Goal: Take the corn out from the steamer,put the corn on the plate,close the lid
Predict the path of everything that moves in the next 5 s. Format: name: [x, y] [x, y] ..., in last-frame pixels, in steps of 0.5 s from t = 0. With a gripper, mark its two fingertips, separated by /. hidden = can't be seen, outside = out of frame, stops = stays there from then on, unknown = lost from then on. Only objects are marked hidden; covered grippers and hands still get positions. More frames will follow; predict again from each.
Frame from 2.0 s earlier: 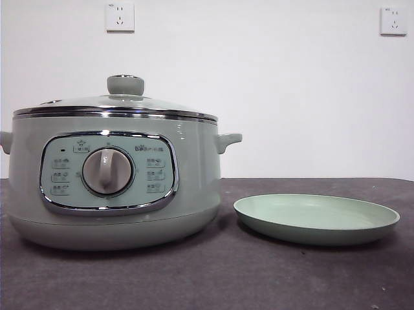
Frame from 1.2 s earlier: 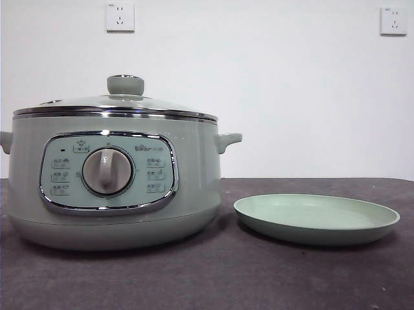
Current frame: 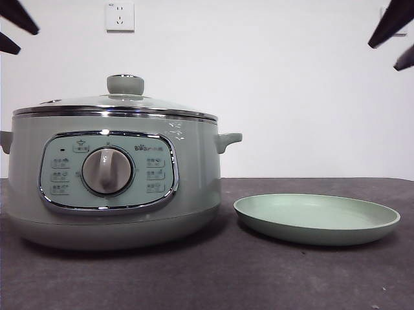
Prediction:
glass steamer lid with knob: [116, 101] [116, 101] [116, 101] [116, 101] [103, 85] [32, 3] [10, 0] hidden hidden [7, 0] [26, 0]
yellow corn cob: hidden hidden hidden hidden hidden hidden hidden hidden hidden [148, 112] [253, 75]
left gripper: [19, 51]/[37, 32] [58, 50]/[95, 18] [94, 80]/[134, 60] [110, 92]/[144, 89] [97, 70]/[128, 66] outside outside outside outside outside outside
right gripper: [371, 46]/[396, 68] [356, 32]/[402, 75] [356, 32]/[402, 75] [356, 32]/[402, 75] [316, 25]/[358, 69] [172, 47]/[221, 83] [114, 101]/[164, 120] [102, 148]/[150, 153] [120, 169]/[139, 165] [135, 118]/[161, 110] [238, 85]/[264, 71]

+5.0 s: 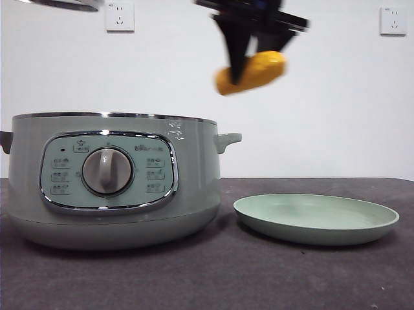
glass steamer lid with knob: [26, 0] [38, 1] [48, 9] [53, 13] [61, 10] [69, 23] [99, 75] [118, 99] [115, 98] [112, 93] [111, 99]
yellow corn cob: [251, 73] [302, 118] [307, 182] [304, 207] [308, 209] stops
left gripper: outside outside outside outside outside outside [89, 55]/[124, 55] [112, 90]/[145, 88] [109, 89]/[143, 86] [107, 82]/[141, 80] [105, 89]/[141, 88]
right gripper: [235, 83]/[262, 70] [286, 131]/[311, 115] [291, 195]/[316, 182] [288, 217]/[312, 206] [281, 218]/[328, 208] [285, 116]/[333, 117] [314, 48]/[367, 56] [337, 26]/[390, 35] [335, 25]/[389, 34] [331, 22]/[384, 31] [332, 23]/[386, 32]

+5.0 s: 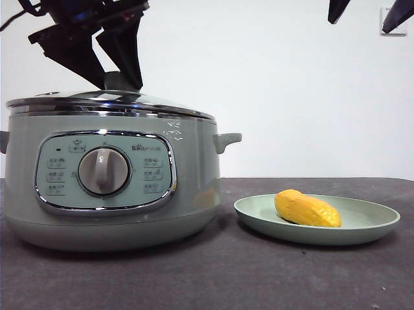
left gripper: [105, 89]/[140, 88] [102, 90]/[154, 84] [32, 24]/[74, 25] [2, 12]/[18, 9] [2, 28]/[9, 23] outside outside outside outside outside outside
right gripper: [332, 23]/[386, 32] [335, 24]/[388, 33] [355, 7]/[389, 28] outside outside outside outside outside outside outside outside

